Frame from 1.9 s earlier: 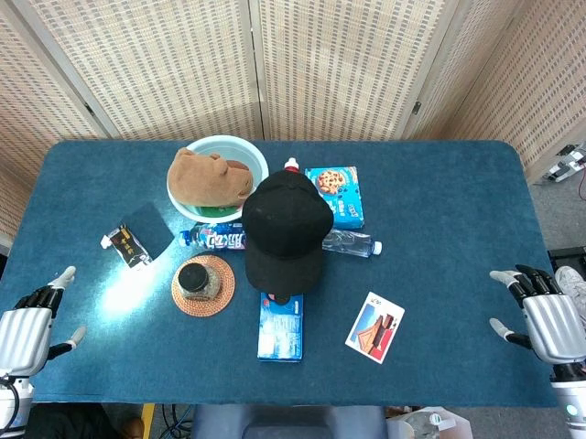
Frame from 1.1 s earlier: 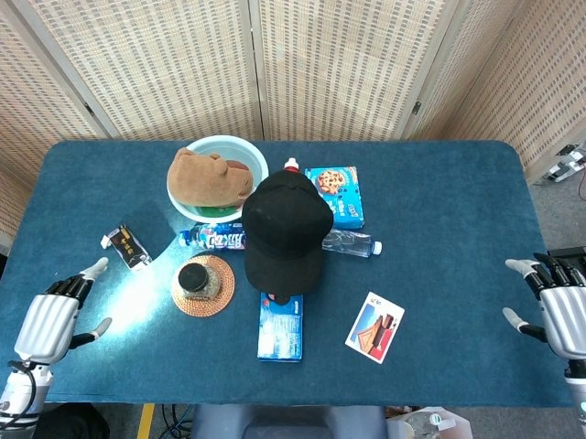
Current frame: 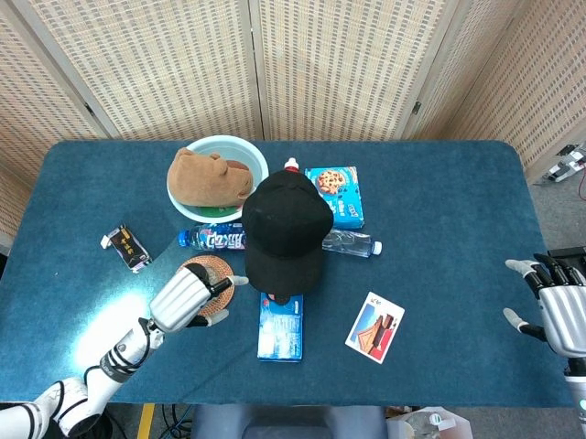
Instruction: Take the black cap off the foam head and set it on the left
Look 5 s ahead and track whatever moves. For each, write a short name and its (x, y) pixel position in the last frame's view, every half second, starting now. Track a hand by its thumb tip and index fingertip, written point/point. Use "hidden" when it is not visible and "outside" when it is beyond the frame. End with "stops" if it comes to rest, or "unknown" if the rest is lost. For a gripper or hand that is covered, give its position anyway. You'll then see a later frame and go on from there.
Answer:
black baseball cap: (287, 231) (287, 231) (287, 231) (287, 231) (285, 229) (284, 226) (281, 224) (281, 212) (272, 187) (239, 150) (180, 158)
left hand: (227, 312)/(247, 281) (253, 303)/(272, 275) (266, 294)/(283, 268) (273, 294)/(287, 266) (270, 287)/(282, 267) (266, 281)/(274, 267) (255, 272)/(259, 258) (250, 249)/(250, 238) (237, 215)/(234, 207) (208, 185)/(205, 177) (158, 173)/(155, 166)
right hand: (504, 309)/(506, 262) (509, 312)/(512, 265) (516, 314)/(520, 266) (522, 316)/(527, 268) (522, 315)/(528, 267) (523, 315)/(528, 267) (521, 315)/(527, 267) (520, 314)/(525, 266) stops

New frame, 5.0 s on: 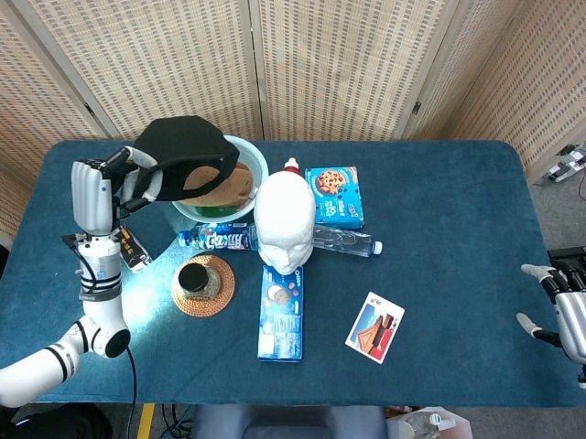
black baseball cap: (180, 158) (129, 168) (91, 179) (66, 192) (52, 215) (70, 241) (91, 245) (100, 256) (107, 262) (112, 269) (111, 279)
left hand: (158, 173)/(155, 166) (115, 189)/(112, 182) (75, 196)/(71, 188) (49, 203)/(44, 196) (40, 219)/(35, 213) (63, 245)/(59, 240) (97, 261)/(93, 254) (116, 290)/(115, 281) (127, 301)/(129, 289) (132, 313)/(138, 267) (130, 327)/(136, 276)
right hand: (517, 315)/(522, 267) (514, 314)/(516, 267) (513, 313)/(516, 266) (511, 313)/(514, 267) (508, 314)/(510, 267) (506, 315)/(508, 267) (510, 315)/(512, 268) (510, 316)/(512, 269) stops

